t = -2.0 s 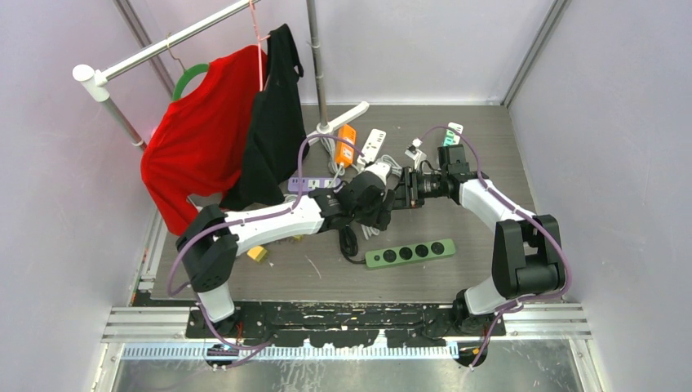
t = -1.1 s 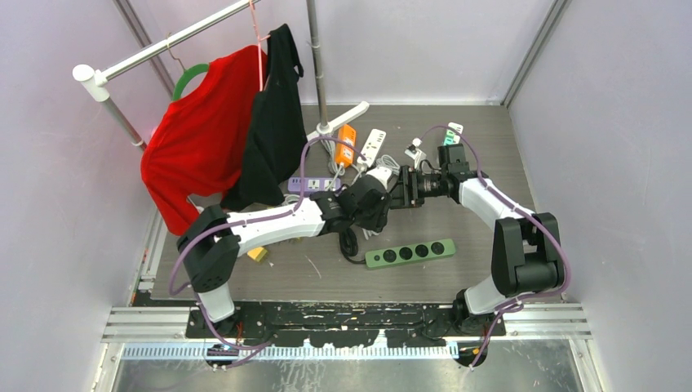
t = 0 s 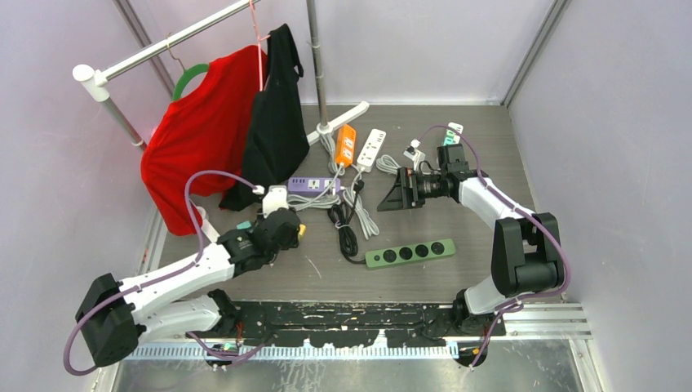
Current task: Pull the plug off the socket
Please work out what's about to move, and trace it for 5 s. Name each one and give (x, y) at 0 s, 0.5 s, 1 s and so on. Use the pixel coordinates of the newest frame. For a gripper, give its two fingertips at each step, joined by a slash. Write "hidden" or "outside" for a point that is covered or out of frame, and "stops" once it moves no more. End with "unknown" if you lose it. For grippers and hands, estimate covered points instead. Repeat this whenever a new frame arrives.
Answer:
green power strip: (410, 253) (410, 253) (410, 253) (410, 253) (410, 253) (410, 253) (410, 253) (410, 253) (409, 253) (407, 247) (400, 214)
bundled black cord: (345, 227) (345, 227) (345, 227) (345, 227) (345, 227) (345, 227) (345, 227) (345, 227) (345, 228) (345, 224) (343, 201)
robot's left gripper: (280, 231)/(294, 231) (272, 231)/(285, 230) (275, 227)/(289, 225) (272, 227)/(292, 225) (277, 223)/(300, 220) (291, 229)/(315, 229) (307, 226)/(326, 233) (308, 226)/(326, 236) stops
robot's right gripper: (378, 208)/(390, 207) (378, 208)/(390, 207) (378, 208)/(390, 207) (378, 208)/(390, 207) (379, 211)/(391, 209) (380, 212)/(392, 208) (389, 233)/(391, 210) (402, 265)/(394, 236) (401, 270)/(391, 247) (395, 265)/(389, 250) (387, 226)/(390, 212)

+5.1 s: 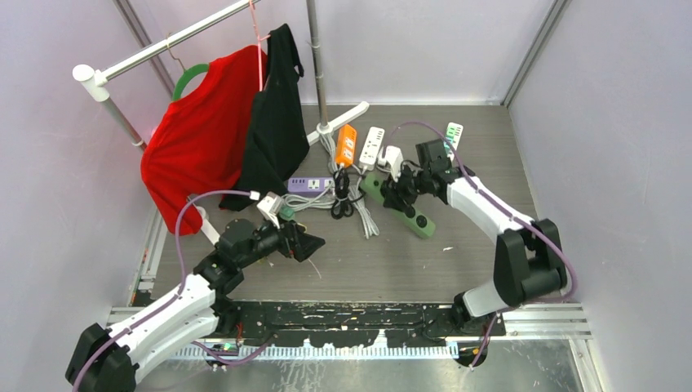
green power strip: (398, 205) (401, 189) stops
white power strip with plugs: (450, 144) (450, 144) (450, 144) (450, 144) (450, 144) (450, 144) (461, 126) (476, 103) (443, 154) (400, 239) (374, 255)
light green plug: (451, 134) (451, 134) (451, 134) (451, 134) hidden hidden hidden hidden (447, 151) (403, 236) (374, 252)
teal plug: (448, 145) (448, 145) hidden (448, 145) hidden hidden hidden hidden hidden (404, 250) hidden
bundled black cord: (342, 194) (346, 177) (347, 170) stops
robot's left gripper: (305, 228)/(323, 239) (301, 232)/(319, 243) (297, 233)/(317, 243) (289, 238)/(312, 245) (292, 243)/(314, 246) (292, 243)/(314, 246) (292, 241)/(314, 244) (289, 241)/(311, 246) (292, 245)/(313, 253) (294, 244)/(314, 253) (297, 241)/(316, 251)
robot's right gripper: (385, 204)/(392, 192) (385, 181)/(396, 174) (396, 164)/(416, 153) (438, 140)/(468, 142) (432, 149)/(459, 154) (441, 153)/(455, 156) (463, 149)/(478, 153) (476, 116)/(495, 115) (453, 169)/(460, 151) (416, 255)/(408, 238) (386, 261)/(381, 244)

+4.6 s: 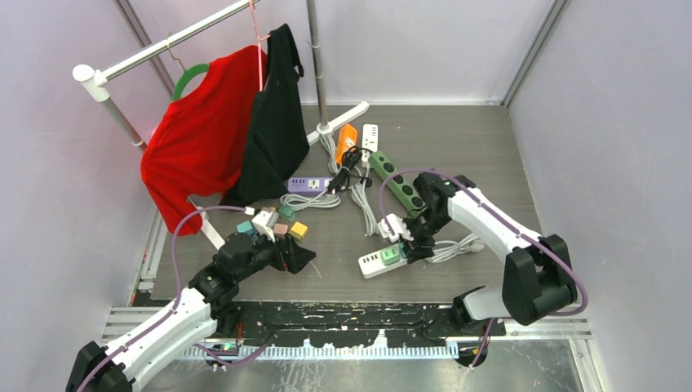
white power strip with plugs: (388, 259) (369, 253) (371, 257) (371, 258) (371, 258) (371, 258) (373, 257) (375, 257) (378, 257) stops
light green plug: (390, 256) (368, 250) (371, 255) (372, 256) (372, 256) (373, 254) (375, 252) (377, 252) (380, 253) stops
teal plug: (404, 250) hidden hidden (387, 246) (386, 246) hidden hidden hidden hidden hidden hidden
robot's left gripper: (295, 244)/(315, 253) (297, 241)/(316, 251) (306, 242)/(323, 255) (332, 255)/(344, 283) (347, 249)/(359, 279) (358, 253)/(364, 266) (363, 252)/(370, 266) (365, 252)/(371, 266) stops
robot's right gripper: (407, 262)/(399, 245) (385, 258)/(380, 242) (389, 265)/(382, 240) (391, 259)/(384, 232) (388, 265)/(376, 237) (386, 266)/(375, 240) (379, 263)/(371, 243) (378, 259)/(374, 249) (379, 258)/(376, 248) (382, 263)/(378, 254) (383, 258)/(380, 248)

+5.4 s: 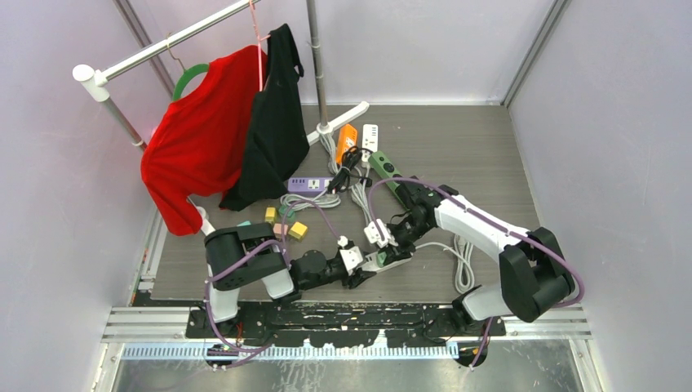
light green plug: (384, 258) (384, 256) (385, 254) (386, 249) (385, 240) (379, 228) (376, 226) hidden hidden hidden hidden
robot's left gripper: (370, 255)/(375, 270) (369, 255)/(375, 270) (369, 255)/(375, 269) (366, 254)/(374, 274) (361, 249)/(373, 273) (353, 233)/(373, 258) (352, 228)/(378, 244) (364, 222)/(385, 233) (371, 225)/(383, 231) (364, 229)/(377, 235) (341, 239)/(353, 245)
robot's right gripper: (383, 264)/(378, 255) (382, 260)/(379, 251) (387, 260)/(383, 250) (385, 254)/(382, 245) (386, 240)/(385, 231) (377, 225)/(379, 220) stops

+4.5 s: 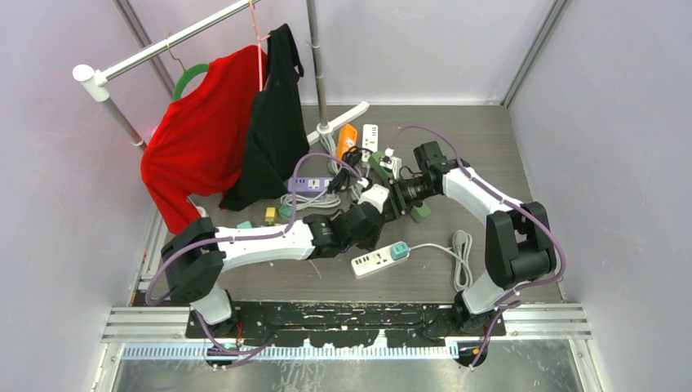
robot's left gripper: (365, 229)/(377, 235) (341, 238)/(353, 245) (299, 238)/(312, 243) (279, 236)/(293, 238) (272, 236)/(286, 236) (270, 239)/(284, 239) (266, 239)/(287, 240) (277, 234)/(303, 237) (311, 243)/(329, 255) (336, 249)/(348, 274) (355, 252)/(363, 280)
robot's right gripper: (372, 224)/(377, 220) (372, 225)/(379, 220) (374, 225)/(380, 220) (374, 225)/(381, 220) (374, 225)/(381, 219) (375, 226)/(381, 220) (376, 227)/(381, 220) (379, 231)/(383, 221) (395, 256)/(389, 233) (404, 262)/(396, 234) (404, 264)/(394, 237)

